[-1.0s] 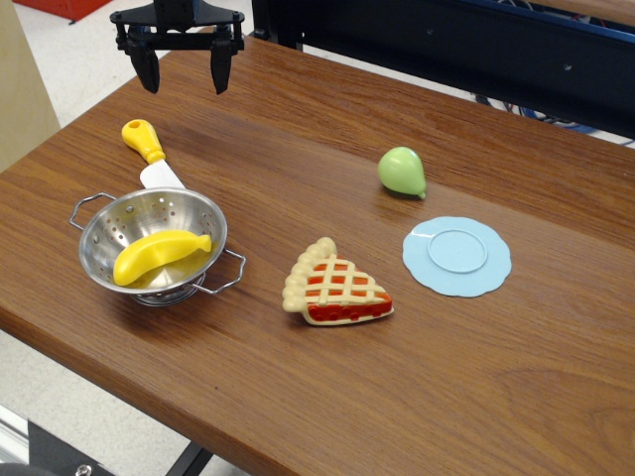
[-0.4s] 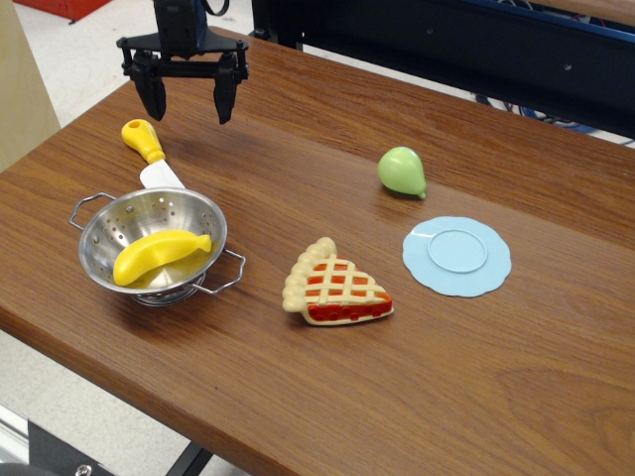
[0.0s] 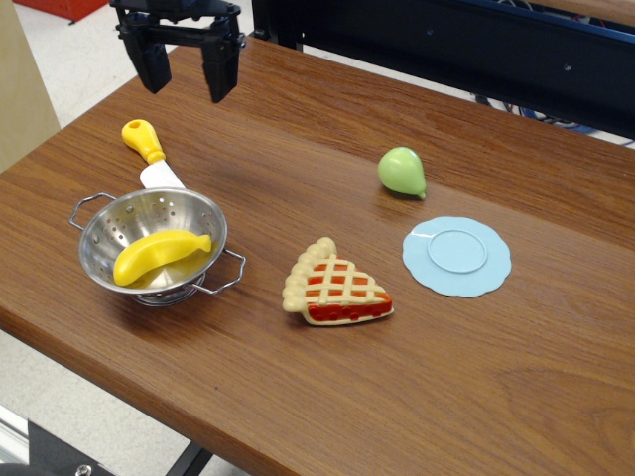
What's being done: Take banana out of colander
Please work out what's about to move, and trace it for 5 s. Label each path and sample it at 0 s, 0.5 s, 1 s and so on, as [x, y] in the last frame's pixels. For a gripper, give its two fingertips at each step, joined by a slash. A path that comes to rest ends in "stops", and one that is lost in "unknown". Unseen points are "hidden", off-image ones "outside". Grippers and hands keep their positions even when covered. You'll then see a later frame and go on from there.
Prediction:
yellow toy banana: [159, 253] [159, 253] [159, 253] [159, 253] [159, 253] [160, 241] [169, 178] [232, 119] [282, 127] [296, 157] [310, 187]
black robot gripper: [156, 92]/[218, 101] [134, 124]/[188, 147] [148, 183]/[196, 217] [139, 206]/[188, 243] [132, 232]/[180, 273] [141, 237]/[173, 266] [156, 178]/[175, 193] [214, 129]/[237, 138] [258, 141]/[288, 146] [262, 169]/[309, 179] [267, 197]/[329, 212]

